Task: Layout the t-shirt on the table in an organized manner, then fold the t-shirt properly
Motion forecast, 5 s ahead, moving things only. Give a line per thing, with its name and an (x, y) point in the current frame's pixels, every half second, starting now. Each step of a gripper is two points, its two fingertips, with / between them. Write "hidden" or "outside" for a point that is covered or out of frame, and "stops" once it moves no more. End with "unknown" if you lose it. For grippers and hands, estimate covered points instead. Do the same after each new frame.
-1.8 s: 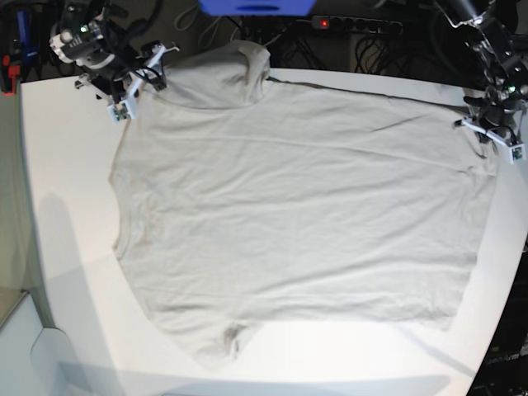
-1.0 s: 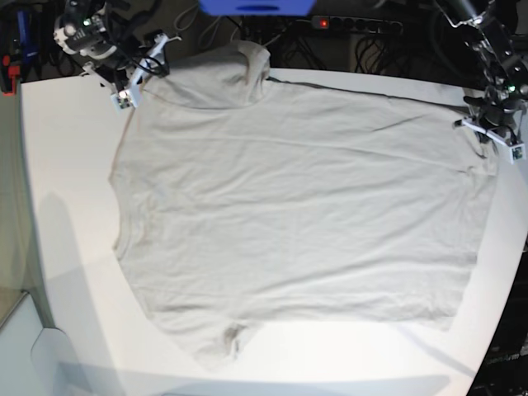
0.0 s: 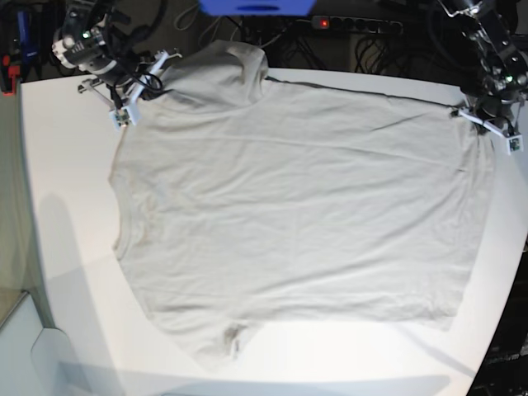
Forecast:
light grey t-shirt: (291, 205) (291, 204) (290, 204) (290, 204) (290, 204) (290, 204) (290, 204) (290, 204) (291, 206) (291, 219) (290, 232)
robot's left gripper: (479, 128)/(478, 128) (476, 125)/(474, 126) (477, 139)/(475, 140) (477, 140)/(475, 140) (477, 139)/(475, 139) (477, 137)/(475, 138) (477, 138)/(475, 138) (476, 137)/(474, 138) (480, 143)/(479, 144) (487, 165)/(485, 166) (487, 184)/(485, 185)
robot's right gripper: (155, 95)/(154, 95) (146, 120)/(145, 120) (144, 147)/(143, 147) (125, 130)/(115, 133) (139, 95)/(116, 98) (160, 104)/(137, 108) (163, 108)/(140, 113) (177, 113)/(165, 116) (171, 142)/(170, 142) (154, 187)/(153, 187) (150, 203)/(149, 203)

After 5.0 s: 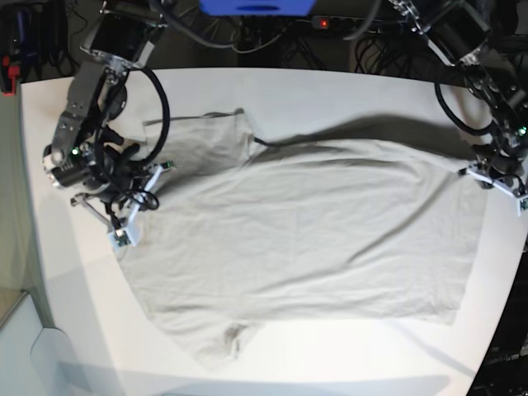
light grey t-shirt: (290, 232) (290, 241) (289, 245) (289, 245) (289, 245) (289, 245) (289, 245) (289, 245) (289, 245) (289, 245) (284, 239)
robot's left gripper: (487, 184)/(485, 185) (483, 194)/(481, 195) (479, 206)/(477, 207) (475, 211)/(471, 213) (488, 205)/(453, 224) (505, 193)/(468, 210) (504, 174)/(466, 190) (497, 176)/(478, 184) (493, 178)/(475, 187) (482, 186)/(480, 187) (481, 185)/(480, 185)
robot's right gripper: (150, 203)/(149, 203) (146, 225)/(145, 226) (147, 246)/(146, 246) (143, 244)/(142, 245) (147, 228)/(132, 232) (134, 210)/(113, 214) (136, 203)/(114, 207) (135, 203)/(114, 207) (131, 201)/(109, 206) (128, 182)/(106, 187) (122, 177)/(115, 179)

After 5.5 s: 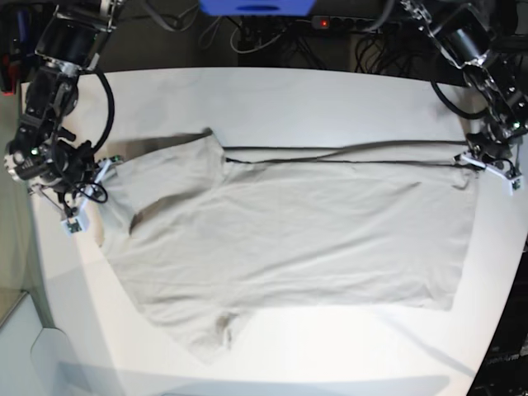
light grey t-shirt: (279, 231) (271, 232) (264, 210) (268, 199) (266, 210) (256, 226) (260, 224) (260, 226) (266, 210) (266, 191) (265, 183)
robot's left gripper: (477, 165)/(476, 166) (497, 178)/(495, 179) (493, 154)/(491, 155) (488, 137)/(486, 137) (483, 164)/(481, 163) (479, 184)/(477, 184) (478, 182)/(476, 182) (474, 181)/(473, 181) (470, 145)/(469, 145) (476, 133)/(475, 133) (473, 128)/(472, 128)
robot's right gripper: (100, 190)/(97, 191) (87, 190)/(83, 191) (73, 155)/(70, 156) (73, 156)/(70, 158) (77, 178)/(74, 180) (54, 200)/(51, 202) (65, 189)/(62, 192) (63, 197)/(61, 199) (68, 169)/(65, 171) (83, 120)/(80, 122) (78, 109)/(75, 111)

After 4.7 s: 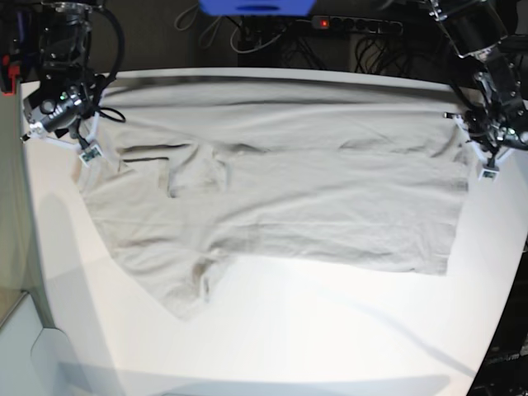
robot's left gripper: (474, 125)/(472, 125) (473, 129)/(471, 129) (475, 124)/(471, 123) (488, 127)/(465, 121) (519, 146)/(486, 142) (518, 148)/(485, 144) (519, 155)/(485, 151) (518, 211)/(483, 212) (481, 246)/(449, 250) (488, 248)/(459, 258) (488, 249)/(460, 259)
robot's right gripper: (78, 113)/(75, 115) (79, 108)/(76, 110) (85, 105)/(72, 112) (85, 115)/(60, 127) (82, 198)/(57, 212) (114, 212)/(93, 228) (150, 254)/(128, 268) (140, 272)/(118, 276) (124, 269)/(103, 265) (119, 272)/(98, 266) (129, 261)/(109, 255)

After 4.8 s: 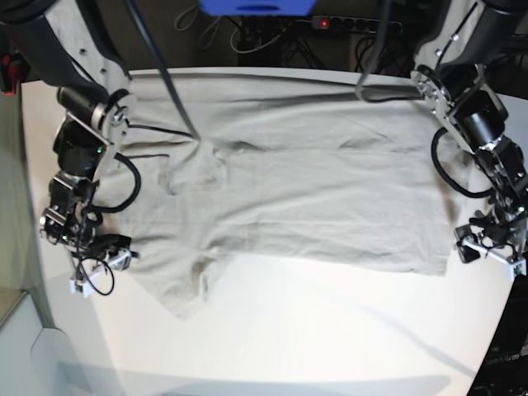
light grey t-shirt: (264, 179) (264, 179) (264, 179) (263, 178) (263, 178) (262, 177) (262, 177) (261, 174) (261, 167) (261, 158) (259, 143)
robot's left gripper: (491, 249)/(462, 259) (489, 255)/(461, 266) (471, 247)/(445, 259) (457, 273)/(430, 283) (460, 261)/(433, 274) (459, 247)/(432, 259) (443, 249)/(427, 253) (435, 247)/(434, 247) (438, 226)/(437, 226) (465, 230)/(464, 230) (480, 202)/(479, 202)
robot's right gripper: (127, 264)/(107, 257) (129, 257)/(109, 251) (125, 250)/(123, 250) (115, 245)/(113, 245) (115, 245)/(113, 245) (115, 246)/(113, 245) (115, 246)/(113, 245) (112, 246)/(110, 246) (100, 243)/(98, 243) (93, 233)/(91, 233) (88, 205)/(86, 205)

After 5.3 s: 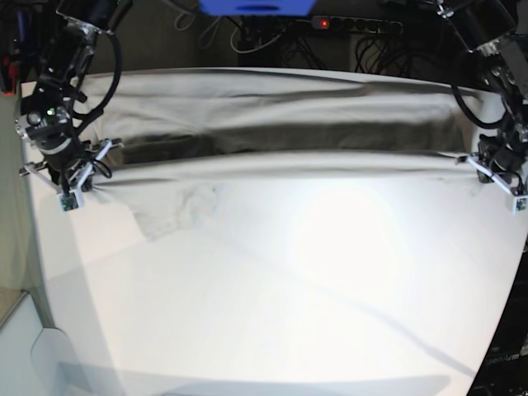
robot's left gripper: (483, 177)/(482, 177) (480, 158)/(479, 158) (487, 179)/(486, 179) (470, 177)/(469, 177) (468, 165)/(467, 165) (468, 159)/(467, 159) (478, 188)/(475, 188) (482, 181)/(479, 181) (488, 185)/(477, 184) (488, 203)/(452, 206) (468, 195)/(450, 198)
robot's right gripper: (89, 188)/(87, 189) (100, 164)/(98, 165) (99, 161)/(97, 161) (100, 155)/(99, 155) (101, 155)/(99, 155) (101, 156)/(99, 156) (101, 156)/(99, 157) (100, 157)/(99, 158) (101, 159)/(99, 160) (102, 161)/(100, 162) (101, 167)/(99, 167)

